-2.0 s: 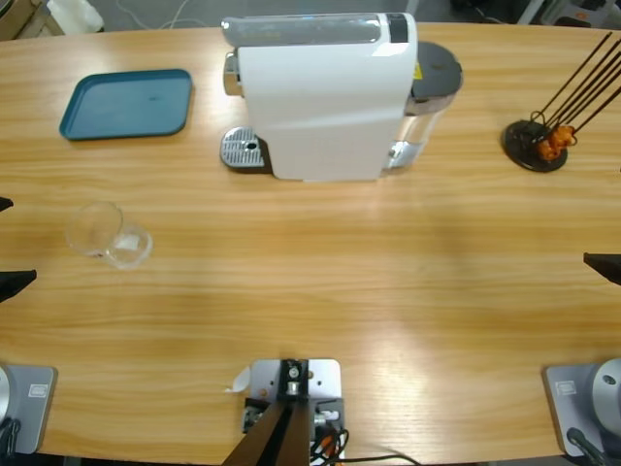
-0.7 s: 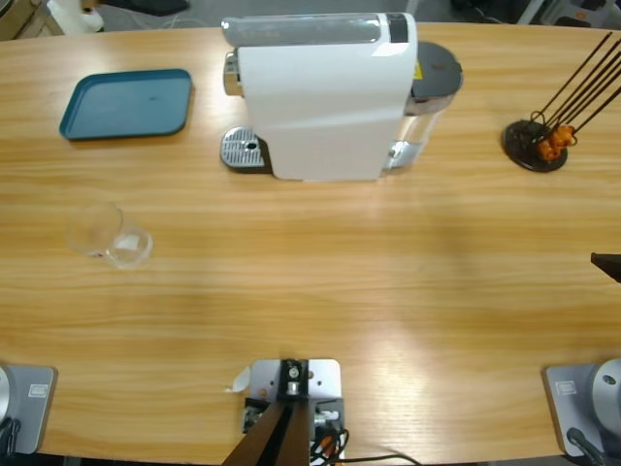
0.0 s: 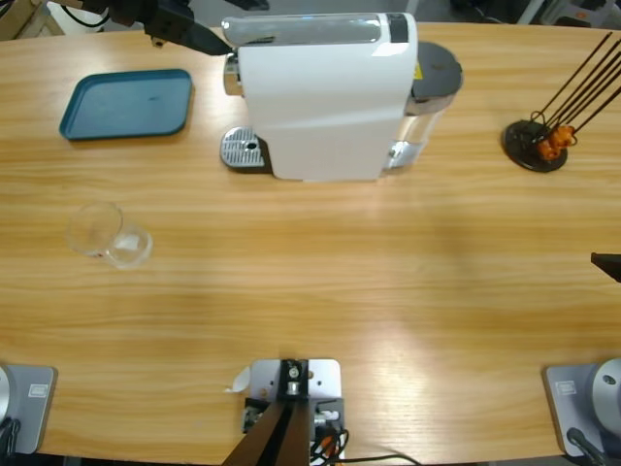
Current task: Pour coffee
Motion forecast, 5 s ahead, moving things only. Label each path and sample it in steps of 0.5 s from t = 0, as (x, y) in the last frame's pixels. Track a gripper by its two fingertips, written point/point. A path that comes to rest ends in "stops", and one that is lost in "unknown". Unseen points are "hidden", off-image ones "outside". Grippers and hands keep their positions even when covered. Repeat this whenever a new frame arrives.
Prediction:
silver coffee machine lever: (301, 30) (316, 23) (332, 16) (359, 14) (374, 14) stops
robot's left gripper: (221, 31)/(243, 2) (222, 19)/(222, 19) (210, 5)/(210, 5) outside outside (138, 117)/(179, 200) (115, 140)/(154, 221) (116, 147)/(155, 227) (116, 150)/(155, 229) stops
robot's right gripper: outside outside outside outside outside (587, 102)/outside (565, 131)/(607, 137) (564, 139)/(589, 143) (567, 137)/(588, 141) (555, 139)/(586, 143) (567, 137)/(573, 138)

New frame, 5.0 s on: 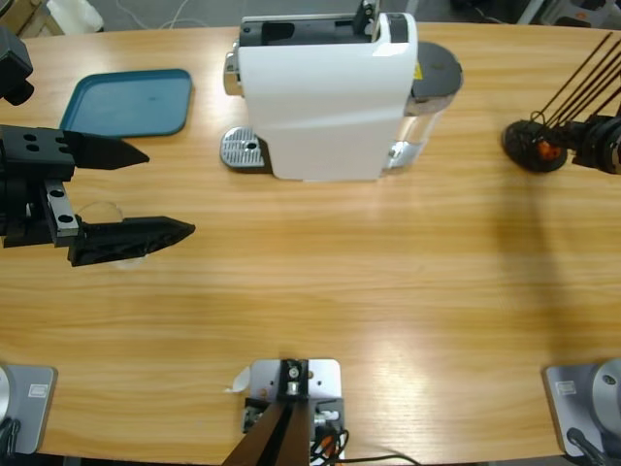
robot's left gripper: (116, 153)/(155, 230) (116, 154)/(155, 230) (117, 158)/(155, 233) (117, 158)/(155, 233) (117, 159)/(156, 234) (117, 159)/(156, 234) (117, 165)/(155, 239) (117, 168)/(155, 241) (112, 171)/(150, 244) stops
robot's right gripper: (567, 137)/(573, 138) (570, 137)/(570, 137) (590, 121)/(594, 122) (582, 119)/outside (568, 134)/(600, 138) (561, 140)/(587, 144) (570, 139)/(584, 141) (577, 139)/(577, 139) (579, 137)/(579, 137) (601, 130)/(601, 130) (568, 138)/(599, 141)

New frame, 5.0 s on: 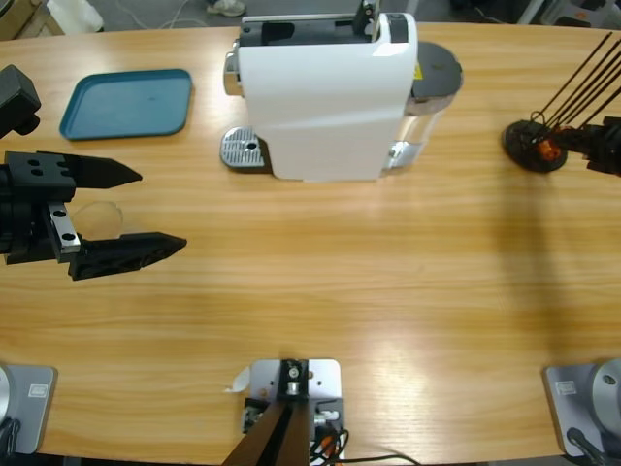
robot's left gripper: (111, 174)/(149, 246) (107, 177)/(144, 249) (107, 180)/(143, 252) stops
robot's right gripper: (568, 138)/(599, 141) (559, 141)/(577, 142) (557, 142)/(573, 143) (555, 142)/(572, 143) (566, 139)/(568, 139) (551, 134)/(595, 139) (557, 124)/(591, 128) (555, 131)/(587, 135) (560, 137)/(583, 139) (567, 138)/(576, 138) (572, 139)/(574, 139)

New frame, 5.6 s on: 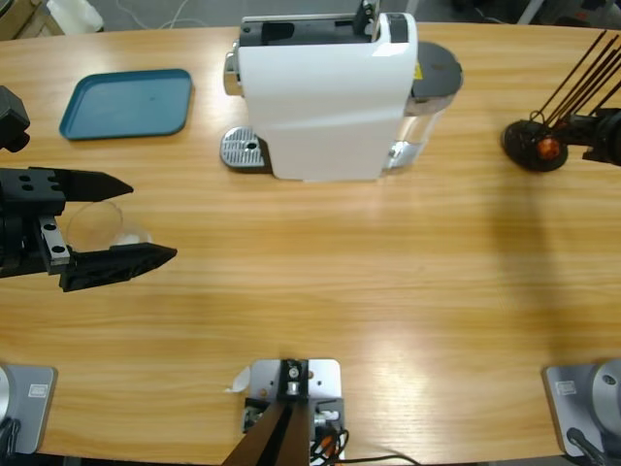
orange coffee capsule: (562, 131) (581, 109) hidden hidden (460, 7) (314, 7) hidden hidden (265, 21) (264, 24) hidden
robot's left gripper: (102, 188)/(139, 257) (102, 188)/(139, 257) (104, 183)/(141, 253) (105, 183)/(142, 252) (105, 173)/(142, 243) (51, 187)/(80, 271) (28, 190)/(53, 276) (27, 195)/(53, 280) (26, 202)/(51, 287) (17, 207)/(40, 292) (16, 206)/(40, 291)
robot's right gripper: (577, 134)/(577, 134) (597, 119)/(597, 119) outside outside outside outside (275, 12)/(275, 12) outside (286, 9)/(286, 9) (281, 52)/outside (292, 18)/(296, 7)

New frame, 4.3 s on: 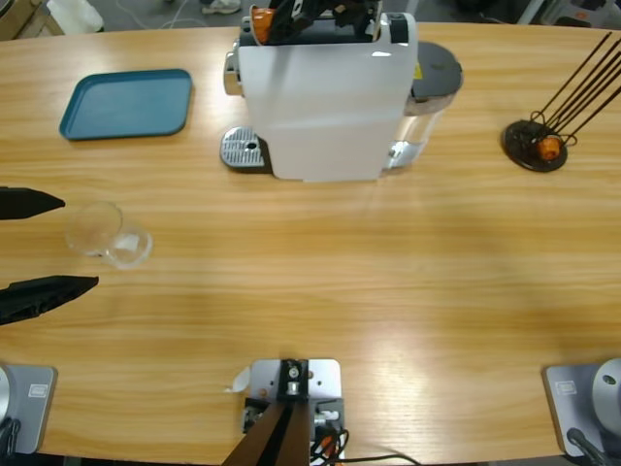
silver coffee machine lever: (376, 14) (376, 14) hidden hidden (371, 14) (364, 14) (349, 14) (315, 17) (301, 25) (301, 30) (301, 30)
robot's left gripper: (25, 204)/(50, 289) (16, 207)/(40, 291) (22, 195)/(47, 280) (14, 171)/(39, 259) (6, 166)/(31, 250) (10, 172)/(37, 254) (9, 170)/(38, 246) (9, 170)/(39, 246) (11, 174)/(42, 248) (9, 171)/(41, 245) outside/(36, 187)
robot's right gripper: (283, 25)/(289, 3) (290, 57)/outside (285, 30)/(285, 30) outside outside outside outside outside (259, 16)/(259, 16) (217, 37)/(291, 16) (346, 90)/(406, 23)

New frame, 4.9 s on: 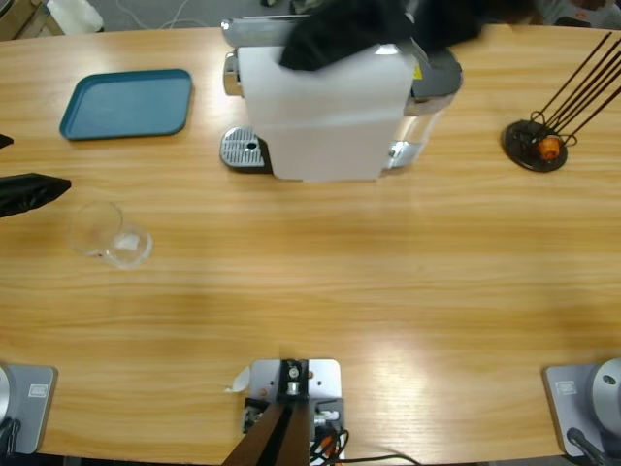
clear glass cup: (109, 235) (109, 235) (109, 235) (110, 235) (112, 235) (113, 236) (120, 210) (143, 131) (171, 118) (193, 118) (212, 118)
robot's left gripper: outside/(28, 189) (15, 193)/(72, 217) (41, 223)/(101, 239) (61, 220)/(122, 238) (76, 232)/(135, 248) (98, 240)/(114, 243) (102, 212)/(117, 220) (133, 126)/(141, 137) (161, 107)/(164, 119) (186, 108)/(187, 120) (213, 106)/(214, 120)
robot's right gripper: (289, 38)/outside (406, 177)/(452, 106) (394, 198)/(440, 135) (390, 202)/(437, 142) (387, 192)/(437, 139) (408, 193)/(457, 137) (408, 197)/(457, 145) (407, 199)/(456, 147) (405, 189)/(455, 144) (394, 173)/(444, 130) (389, 174)/(439, 131)

